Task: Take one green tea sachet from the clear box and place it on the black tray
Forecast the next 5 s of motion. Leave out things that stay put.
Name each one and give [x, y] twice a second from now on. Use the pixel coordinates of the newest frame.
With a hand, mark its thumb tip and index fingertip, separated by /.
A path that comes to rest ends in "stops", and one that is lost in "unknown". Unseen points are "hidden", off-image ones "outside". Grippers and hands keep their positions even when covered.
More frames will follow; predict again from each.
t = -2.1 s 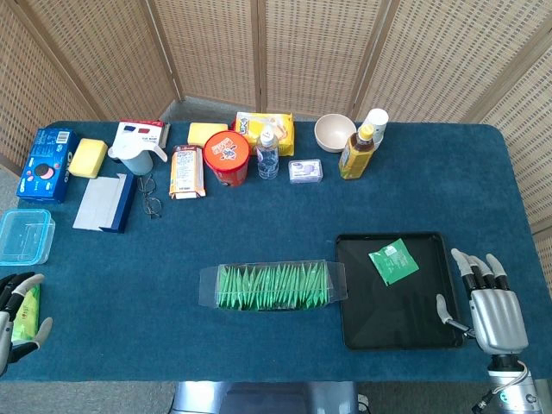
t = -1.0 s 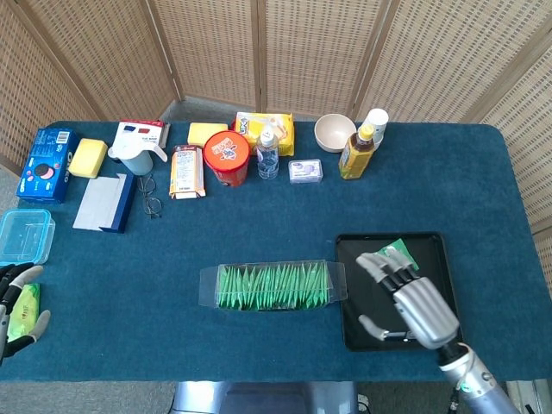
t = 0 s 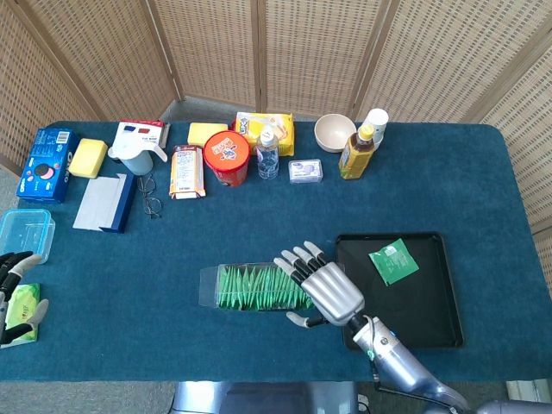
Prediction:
clear plastic tea box: [273, 285] [273, 285] [273, 290] [273, 288] [273, 280] [273, 275] [275, 272] stops
right robot hand: [288, 314]/[275, 260] [284, 296]/[275, 257] [282, 278]/[281, 262] [281, 263]/[279, 256] [281, 250]/[279, 244] [283, 243]/[278, 236] [285, 247]/[269, 212] [287, 247]/[269, 201] [278, 267]/[256, 224] [288, 305]/[254, 268] [292, 301]/[258, 270]

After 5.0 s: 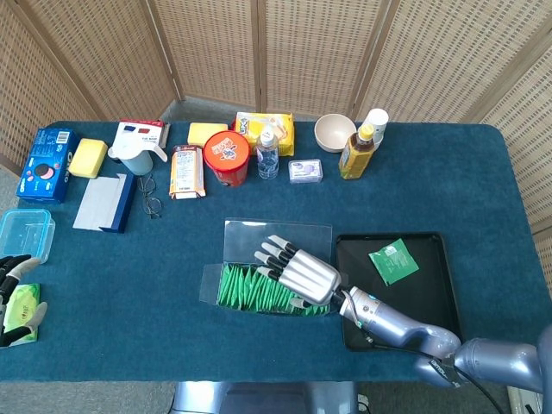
right robot hand: [292, 301]/[258, 270] [285, 299]/[251, 267] [280, 293]/[247, 263] [282, 291]/[250, 262] [284, 292]/[254, 267] [275, 295]/[244, 269] [273, 294]/[244, 270] [273, 291]/[249, 272] [267, 291]/[241, 272] [263, 288]/[241, 272] [259, 285]/[248, 278]

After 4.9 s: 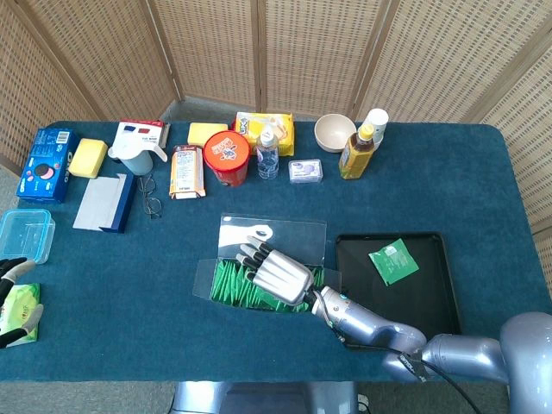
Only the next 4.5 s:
green tea sachet: [271, 289] [271, 290] [271, 291] [278, 287] [304, 263] [354, 254] [386, 256] [379, 267] stops
left robot hand: [41, 305]/[34, 263] [41, 305]/[34, 262] [41, 305]/[35, 262] [42, 304]/[36, 261] [46, 304]/[40, 261] [45, 306]/[39, 262] [44, 309]/[38, 265] [44, 311]/[37, 268] [42, 318]/[36, 274] [42, 329]/[37, 285]
right robot hand: [260, 285]/[248, 278] [258, 284]/[249, 279] [259, 283]/[251, 278] [269, 275]/[263, 269] [301, 253]/[295, 245] [356, 240]/[352, 232] [392, 244]/[388, 237] [398, 247]/[383, 230] [415, 253]/[399, 230] [450, 280]/[437, 253]

